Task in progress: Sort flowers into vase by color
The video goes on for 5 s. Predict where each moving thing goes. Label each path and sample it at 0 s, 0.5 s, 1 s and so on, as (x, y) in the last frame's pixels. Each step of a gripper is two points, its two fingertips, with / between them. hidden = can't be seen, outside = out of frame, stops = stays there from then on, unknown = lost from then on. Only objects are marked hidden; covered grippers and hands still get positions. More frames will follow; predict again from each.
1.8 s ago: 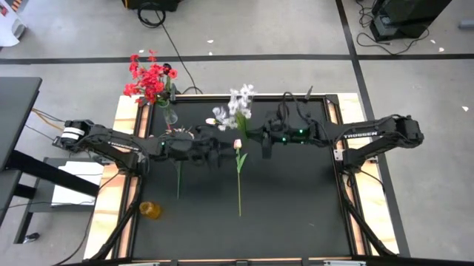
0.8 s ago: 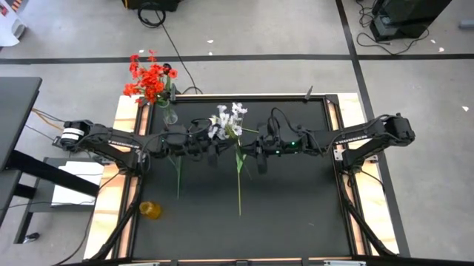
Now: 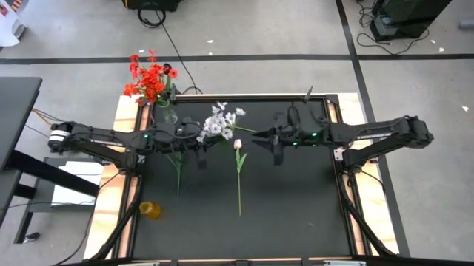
white flower bunch: (221, 127) (202, 122) (186, 122) (187, 125) (180, 144) (149, 164) (126, 177) (128, 179) (136, 175) (141, 171) (143, 170)
amber glass vase: (150, 211) (150, 211) (150, 211) (150, 211) (150, 211) (150, 211) (150, 211) (150, 208) (150, 204) (151, 200) (153, 197)
robot's left gripper: (223, 136)/(224, 136) (205, 132)/(205, 132) (190, 129)/(190, 130) (192, 134)/(192, 135) (188, 153)/(188, 153) (151, 170)/(151, 171) (127, 188)/(127, 189) (128, 190)/(127, 190) (134, 186)/(134, 186) (144, 176)/(144, 176) (145, 175)/(144, 176)
robot's right gripper: (251, 140)/(252, 134) (280, 128)/(280, 124) (299, 121)/(298, 116) (306, 122)/(306, 117) (300, 126)/(299, 121) (293, 128)/(292, 124) (285, 131)/(284, 127) (276, 135)/(276, 131) (269, 138)/(269, 134) (303, 113)/(303, 108) (319, 120)/(318, 116)

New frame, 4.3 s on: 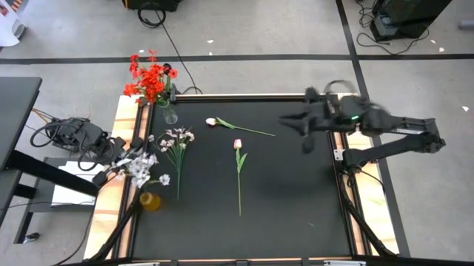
white flower bunch: (140, 172) (142, 171) (144, 169) (145, 170) (145, 170) (145, 169) (150, 172) (156, 177) stops
amber glass vase: (150, 201) (152, 198) (154, 196) (155, 195) stops
robot's left gripper: (142, 179)/(141, 179) (145, 175)/(144, 176) (144, 176)/(144, 176) (142, 178)/(142, 178) (147, 177)/(146, 177) (147, 173)/(145, 176) (146, 173)/(142, 179) (146, 174)/(134, 187) (135, 158)/(123, 170) (147, 126)/(140, 141) (179, 116)/(182, 130)
robot's right gripper: (278, 122)/(279, 117) (323, 115)/(322, 110) (313, 124)/(312, 120) stops

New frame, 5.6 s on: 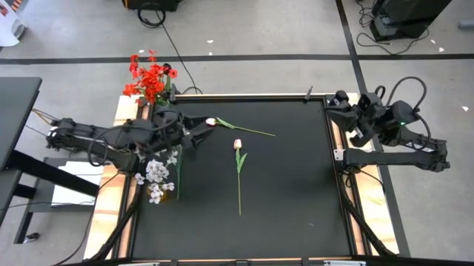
pale pink tulip: (236, 127) (236, 127) (236, 127) (236, 127) (236, 127) (236, 128) (238, 127) (231, 104) (219, 100) (208, 101) (208, 105)
robot's left gripper: (209, 117)/(214, 128) (222, 118)/(228, 128) (215, 119)/(222, 130) (212, 125)/(218, 137) (207, 130)/(214, 141) (205, 131)/(212, 142) (204, 131)/(211, 142) (202, 127)/(210, 138) (207, 104)/(214, 116) (205, 97)/(209, 108) (208, 102)/(210, 108)
robot's right gripper: (325, 111)/(323, 108) (286, 112)/(287, 110) (256, 131)/(257, 129) (242, 138)/(243, 136) (238, 132)/(240, 130) (242, 133)/(244, 131) (244, 134)/(244, 134) (238, 116)/(238, 116) (224, 104)/(224, 104) (217, 114)/(217, 114) (216, 119)/(216, 119)

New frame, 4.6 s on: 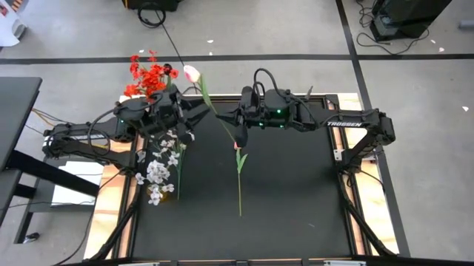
pale pink tulip: (208, 101) (208, 106) (205, 108) (197, 110) (191, 111) (188, 110) (160, 111) (124, 123) (107, 143) (133, 162) (141, 167)
robot's left gripper: (206, 99)/(209, 109) (209, 103)/(211, 109) (215, 110)/(215, 111) (207, 116)/(207, 116) (199, 115)/(199, 116) (199, 117)/(199, 117) (170, 113)/(170, 114) (130, 130)/(130, 130) (118, 148)/(118, 149) (140, 169)/(139, 169) (147, 174)/(147, 174)
robot's right gripper: (217, 114)/(217, 114) (216, 121)/(216, 121) (216, 124)/(216, 122) (237, 119)/(238, 114) (289, 104)/(289, 101) (305, 114)/(305, 111) stops

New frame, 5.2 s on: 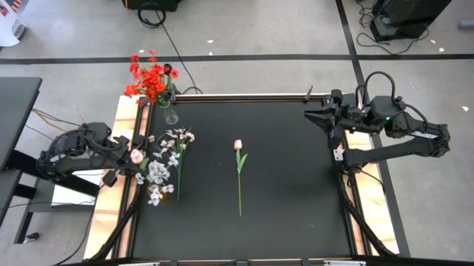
pale pink tulip: (144, 169) (146, 169) (147, 180) (148, 175) (149, 170) stops
robot's left gripper: (148, 174)/(148, 174) (149, 173)/(144, 179) (145, 173)/(131, 187) (139, 161)/(129, 176) (137, 149)/(131, 166) (133, 129)/(131, 145) (177, 114)/(181, 126) (190, 114)/(196, 122) (173, 123)/(182, 129) (165, 121)/(172, 128) (156, 113)/(162, 122)
robot's right gripper: (304, 115)/(305, 112) (304, 115)/(305, 112) (304, 115)/(305, 112) (304, 115)/(305, 112) (304, 115)/(305, 111) (304, 115)/(305, 111) (304, 115)/(305, 111) (313, 97)/(313, 94) (261, 107)/(262, 106) (223, 143)/(225, 143) (233, 163)/(236, 162)

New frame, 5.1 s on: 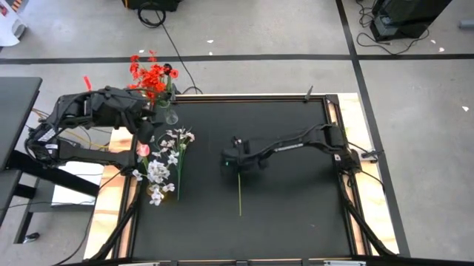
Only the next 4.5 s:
pink tulip: (239, 172) (239, 172) (239, 171) (237, 164) (221, 133) (208, 116) (207, 115) (205, 110) (196, 102) (190, 100)
robot's left gripper: (155, 114)/(162, 123) (153, 115)/(158, 127) (153, 115)/(158, 127) (154, 115)/(159, 127) (163, 108)/(168, 119) (193, 103)/(196, 115) (209, 107)/(210, 118) (209, 112)/(209, 112) (196, 104)/(196, 105) (192, 102)/(192, 103)
robot's right gripper: (236, 171)/(239, 170) (232, 170)/(242, 169) (236, 171)/(244, 170) (235, 169)/(236, 169) (219, 137)/(219, 136) (208, 120)/(208, 120) (207, 121)/(207, 120) (206, 121)/(207, 118) (240, 103)/(243, 94) (281, 91)/(285, 82)

